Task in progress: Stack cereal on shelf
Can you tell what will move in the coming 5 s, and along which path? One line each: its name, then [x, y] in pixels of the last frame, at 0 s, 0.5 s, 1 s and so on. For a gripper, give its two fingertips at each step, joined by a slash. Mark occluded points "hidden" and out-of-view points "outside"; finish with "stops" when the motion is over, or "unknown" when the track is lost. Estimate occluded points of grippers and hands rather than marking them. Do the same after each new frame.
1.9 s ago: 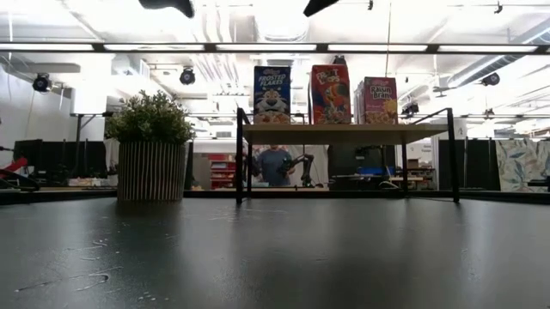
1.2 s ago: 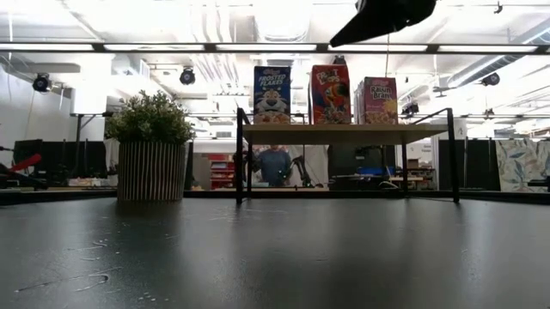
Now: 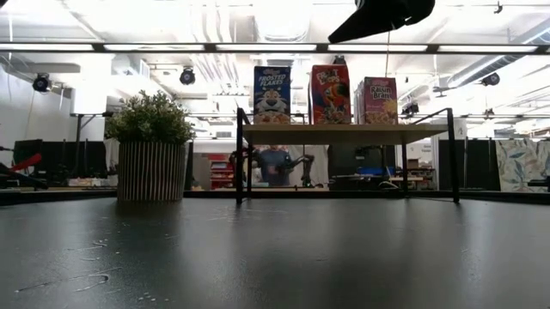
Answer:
purple Raisin Bran cereal box: hidden hidden [45, 41] [220, 19] [332, 3] [365, 17] [377, 48] [388, 74] [393, 70] [361, 122] [335, 180]
left gripper: outside outside outside outside outside outside [363, 32]/[371, 26] [376, 58]/[385, 53] [381, 54]/[390, 49] [383, 51]/[389, 48] [359, 27]/[363, 25]
right gripper: [328, 39]/[333, 43] [330, 42]/[333, 45] [354, 15]/[357, 20] outside outside outside outside outside outside outside outside

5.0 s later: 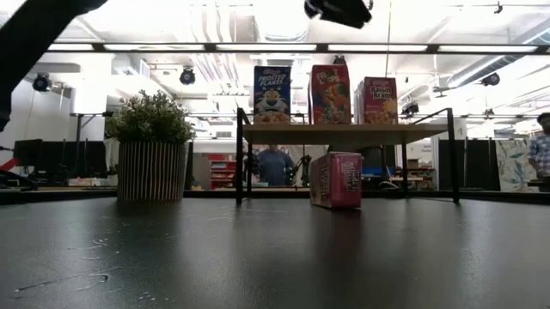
purple Raisin Bran cereal box: [335, 180] [335, 180] [335, 180] [335, 180] [334, 179] [330, 176] [333, 142] [385, 49] [391, 59] [384, 80] [391, 90]
left gripper: [359, 27]/[363, 25] [327, 14]/[331, 11] [273, 7]/[276, 4] [247, 15]/[250, 11] [242, 22]/[245, 16] [242, 21]/[245, 14] [242, 20]/[245, 13] [244, 15]/[247, 9] stops
right gripper: outside [455, 9]/[459, 12] [386, 77]/[391, 81] [358, 141]/[368, 145] [335, 160]/[354, 161] [322, 165]/[344, 163] [322, 124]/[343, 126] [380, 34]/[392, 38] [386, 50]/[388, 53] [379, 72]/[380, 73] [388, 81]/[386, 82]

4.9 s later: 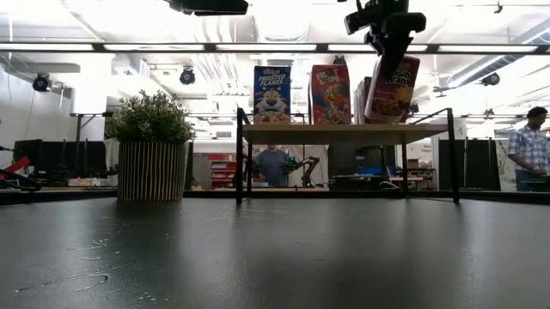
purple Raisin Bran cereal box: [392, 89] [388, 93] [386, 93] stops
right gripper: [388, 81]/[386, 82] [389, 81]/[387, 82] [389, 79]/[386, 80] [385, 78]/[383, 79] [379, 68]/[380, 68] [373, 60]/[377, 60] [373, 62]/[376, 62] [376, 65]/[380, 65] [373, 64]/[377, 64] [365, 61]/[368, 62] [361, 63]/[364, 63]

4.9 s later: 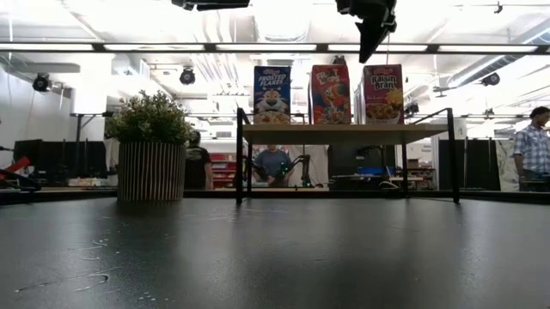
left gripper: [247, 6]/[249, 2] [247, 6]/[249, 2] [246, 6]/[249, 2] [246, 6]/[248, 2] [245, 6]/[247, 2] [245, 6]/[247, 2] [245, 5]/[247, 2] [241, 7]/[243, 3] [236, 8]/[238, 4] [230, 10]/[233, 6] [174, 7]/[178, 3]
right gripper: [360, 62]/[363, 63] [362, 66]/[366, 66] [368, 68]/[372, 68] [388, 63]/[392, 64] [404, 60]/[407, 61] [404, 64]/[407, 64] [404, 67]/[407, 67] [394, 65]/[397, 66] [381, 61]/[384, 63] [368, 58]/[371, 60] [373, 49]/[377, 52]

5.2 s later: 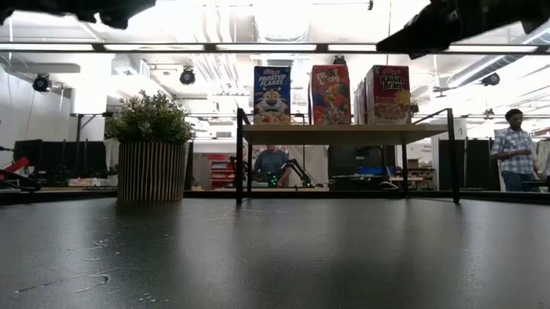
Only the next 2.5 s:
left gripper: [152, 5]/[156, 2] [122, 2]/[125, 0] [118, 24]/[121, 21] [123, 42]/[125, 38] [127, 57]/[129, 54] [132, 73]/[134, 70]
right gripper: [376, 45]/[379, 49] [393, 48]/[397, 52] [416, 38]/[420, 43] [423, 48]/[426, 52] [425, 62]/[428, 66] [427, 76]/[430, 81]

